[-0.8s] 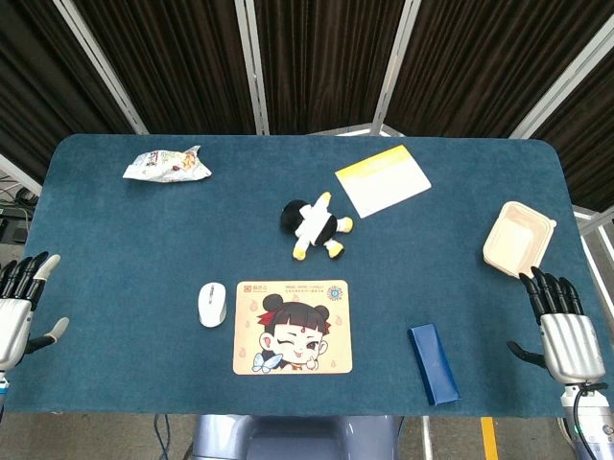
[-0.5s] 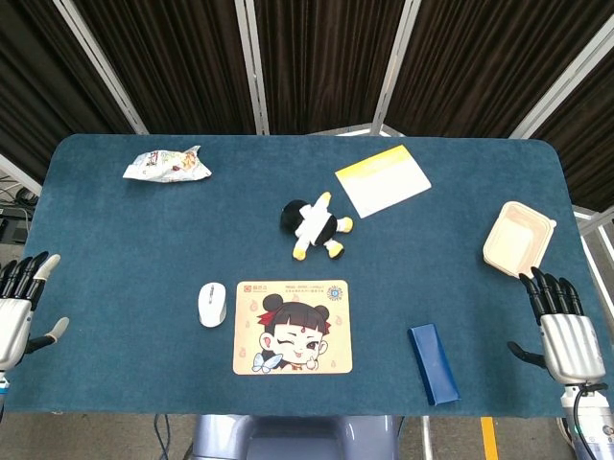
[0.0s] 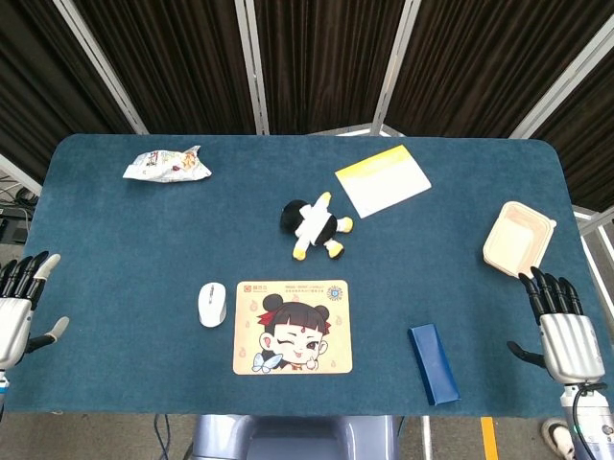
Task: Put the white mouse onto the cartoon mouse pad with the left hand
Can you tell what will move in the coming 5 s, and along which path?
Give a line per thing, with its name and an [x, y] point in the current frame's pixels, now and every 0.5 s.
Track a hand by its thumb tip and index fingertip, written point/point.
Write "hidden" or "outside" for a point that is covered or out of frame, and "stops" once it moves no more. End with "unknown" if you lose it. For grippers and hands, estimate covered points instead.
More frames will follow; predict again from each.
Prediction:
white computer mouse: [212, 305] [212, 305] [212, 305] [212, 305] [212, 305] [212, 305] [212, 305] [211, 306] [216, 305] [244, 303] [266, 314]
left robot hand: [67, 319]/[59, 256] [67, 319]/[59, 256] [84, 306]/[100, 246] [148, 303]/[188, 262] [178, 298]/[201, 279] [199, 301]/[224, 288] [201, 306]/[235, 291] [199, 307]/[234, 292] [202, 306]/[237, 291] [230, 304]/[267, 292] [254, 315]/[293, 307]

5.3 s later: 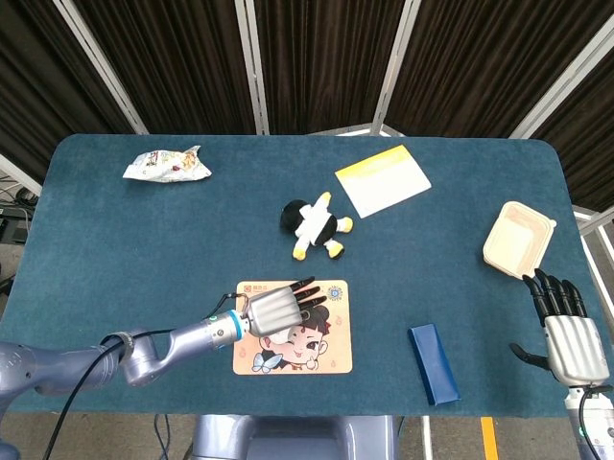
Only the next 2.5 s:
left robot hand: [268, 322]/[309, 315] [277, 325]/[318, 320] [271, 320]/[321, 300] [219, 301]/[261, 258] [124, 294]/[147, 230] [83, 310]/[80, 243]

